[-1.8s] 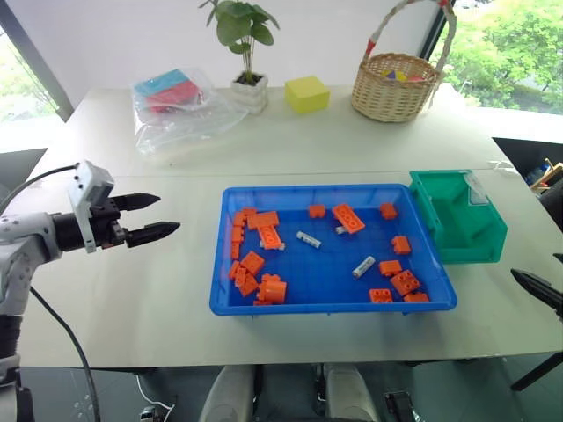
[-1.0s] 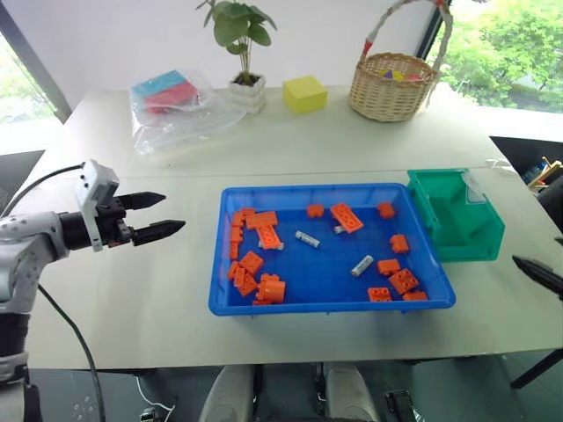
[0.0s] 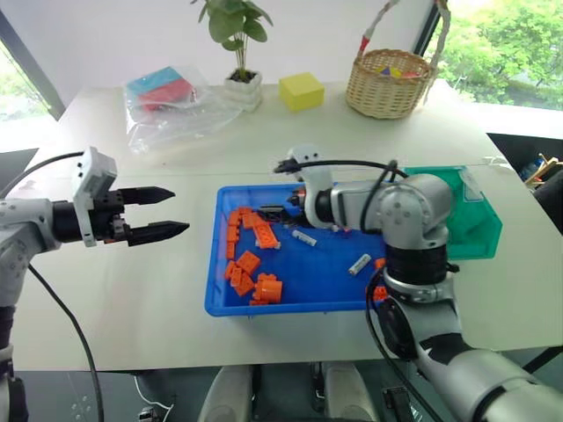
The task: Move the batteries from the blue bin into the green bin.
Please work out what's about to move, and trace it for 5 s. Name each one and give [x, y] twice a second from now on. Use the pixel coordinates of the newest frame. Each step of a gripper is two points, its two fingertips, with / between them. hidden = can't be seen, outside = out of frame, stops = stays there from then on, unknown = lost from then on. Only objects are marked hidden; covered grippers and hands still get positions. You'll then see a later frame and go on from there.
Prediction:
long orange brick: [265, 235] [259, 237] [255, 236] [246, 214] [290, 246] [312, 288] [306, 296] stops
white battery: [267, 244] [262, 244] hidden [258, 257] [258, 257] [260, 257] [262, 257] [262, 257] [337, 229] [412, 200] hidden
left gripper: [175, 194]/[190, 226] [174, 192]/[188, 223] [176, 192]/[190, 222] [180, 188]/[194, 218] [185, 185]/[199, 216] [189, 185]/[202, 217] [189, 188]/[202, 220] [188, 192]/[201, 224] [198, 194]/[209, 229] [208, 196]/[218, 233] [213, 205]/[223, 244]
right gripper: [274, 170]/[256, 209] [264, 208]/[245, 228] [257, 222]/[236, 238] [251, 205]/[231, 218] [290, 236]/[278, 254] [303, 252]/[296, 284] [286, 246]/[278, 275] [274, 251]/[268, 262] [347, 226]/[340, 236] [420, 201]/[412, 209] [412, 178]/[395, 193]

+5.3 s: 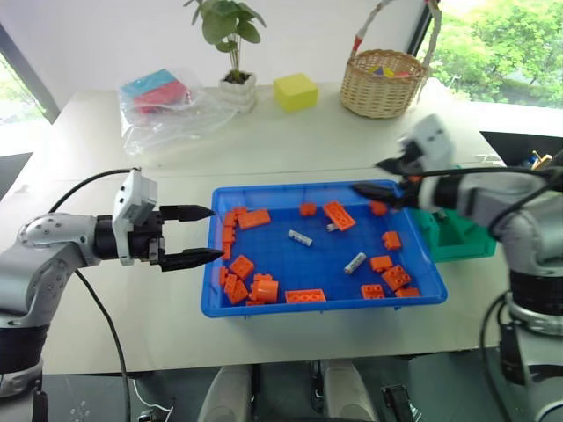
white battery: [300, 237] [304, 237] [307, 230] [362, 208] [441, 199] [443, 221] hidden hidden [444, 226] [449, 227] [453, 226]
white battery: [355, 263] [359, 264] [358, 263] [357, 263] [357, 264] [355, 263] [355, 263] [356, 263] [347, 229] [445, 187] [435, 206]
left gripper: [215, 213]/[224, 253] [215, 207]/[226, 246] [217, 202]/[228, 240] [220, 198]/[230, 236] [224, 197]/[232, 235] [224, 194]/[233, 232] [223, 196]/[235, 235] [222, 195]/[233, 235] [222, 191]/[234, 229] [225, 190]/[235, 229] [230, 188]/[239, 226]
right gripper: [376, 164]/[350, 186] [311, 226]/[296, 252] [316, 229]/[303, 246] [371, 210]/[363, 217] [432, 191]/[425, 205] [394, 183]/[389, 215] [365, 241]/[381, 273] [345, 247]/[359, 276] [347, 223]/[340, 232] [445, 182]/[437, 188] [409, 189]/[401, 193]

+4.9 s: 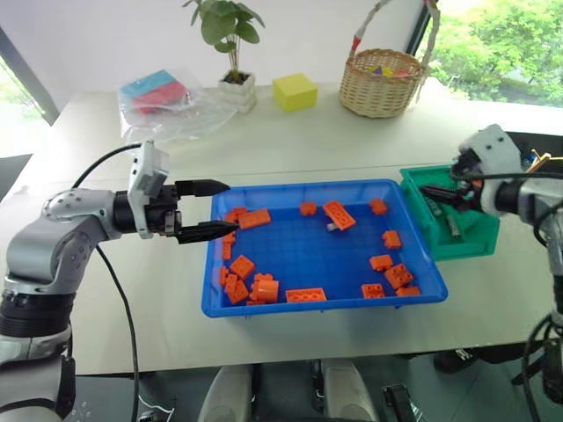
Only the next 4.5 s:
long orange brick: [339, 215] [339, 215] [333, 214] [310, 216] [289, 240] [290, 238] [290, 238] [293, 238] stops
white battery: [339, 225] [339, 225] [337, 225] hidden hidden [335, 226] [329, 228] [372, 198] [452, 201] [454, 230]
right gripper: [428, 186]/[419, 189] [337, 202]/[328, 208] [341, 207]/[320, 218] [317, 208]/[303, 225] [316, 222]/[302, 248] [356, 213]/[343, 238] [344, 223]/[337, 235] [385, 200]/[379, 208] [465, 201]/[458, 208] [483, 218]/[460, 237]

